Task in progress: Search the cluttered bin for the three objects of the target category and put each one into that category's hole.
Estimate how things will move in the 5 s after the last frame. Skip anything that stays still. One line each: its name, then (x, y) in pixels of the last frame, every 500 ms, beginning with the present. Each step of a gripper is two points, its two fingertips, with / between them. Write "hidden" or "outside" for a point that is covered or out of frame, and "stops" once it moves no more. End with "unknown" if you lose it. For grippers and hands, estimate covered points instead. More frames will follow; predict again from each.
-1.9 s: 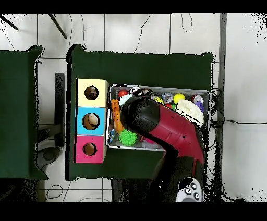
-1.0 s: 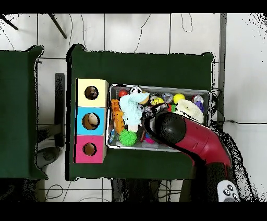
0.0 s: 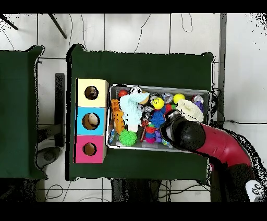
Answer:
gripper: (175, 117)/(175, 117) (176, 118)/(176, 118) (170, 116)/(174, 121) (168, 115)/(174, 121) (172, 117)/(178, 123) (180, 119)/(186, 125) (178, 115)/(184, 120) (173, 112)/(179, 116) (175, 112)/(180, 115) (179, 115)/(179, 115) (178, 114)/(178, 114)

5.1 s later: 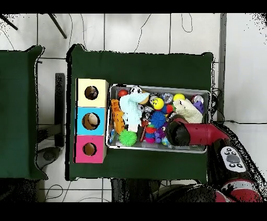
cream cloth: (188, 113) (186, 113) (181, 113) (172, 114) (158, 116) (147, 118) (141, 119) (139, 123) (138, 127) (136, 130) (136, 130)
gripper: (178, 114)/(178, 114) (171, 114)/(171, 114) (163, 115)/(163, 115) (152, 115)/(152, 115) (141, 118)/(141, 118) (134, 125)/(134, 125) (130, 128)/(130, 128) (124, 125)/(132, 132) (135, 122)/(142, 130) (163, 119)/(169, 127) (169, 118)/(175, 126)

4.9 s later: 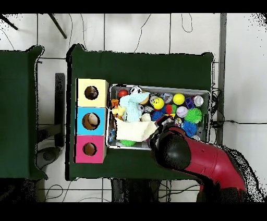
purple spiky ball: hidden hidden hidden (167, 128) (167, 128) (167, 128) (167, 128) (167, 128) (165, 127) (162, 127) (162, 129)
gripper: (169, 118)/(175, 126) (169, 120)/(175, 127) (170, 123)/(176, 129) (175, 124)/(180, 131) (172, 121)/(178, 126) (167, 122)/(173, 127) (168, 122)/(174, 127) (171, 125)/(171, 125) (164, 125)/(164, 125) (158, 127)/(158, 127) (153, 126)/(159, 131)

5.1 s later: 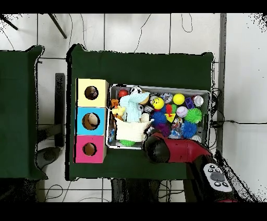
gripper: (152, 126)/(158, 131) (152, 125)/(158, 130) (162, 124)/(168, 129) (173, 124)/(179, 130) (172, 123)/(178, 129) (168, 125)/(173, 131) (170, 124)/(176, 130) (176, 121)/(181, 127) (177, 117)/(182, 123) (170, 114)/(175, 119) (166, 114)/(172, 119)

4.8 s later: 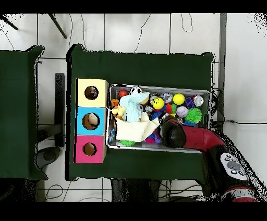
gripper: (166, 113)/(172, 118) (172, 115)/(177, 121) (182, 117)/(188, 123) (181, 121)/(187, 126) (178, 121)/(183, 126) (178, 121)/(183, 127) (178, 121)/(183, 127) (179, 121)/(184, 127) (179, 120)/(183, 126) (178, 118)/(182, 124) (176, 117)/(180, 123)

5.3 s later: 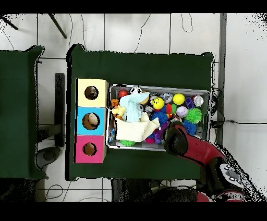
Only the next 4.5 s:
gripper: (176, 116)/(180, 122) (175, 117)/(179, 123) (172, 120)/(176, 127) (172, 120)/(176, 126) (176, 125)/(176, 125) (177, 126)/(177, 126) (176, 127)/(176, 127) (173, 125)/(173, 125) (166, 124)/(166, 124) (153, 126)/(153, 126)

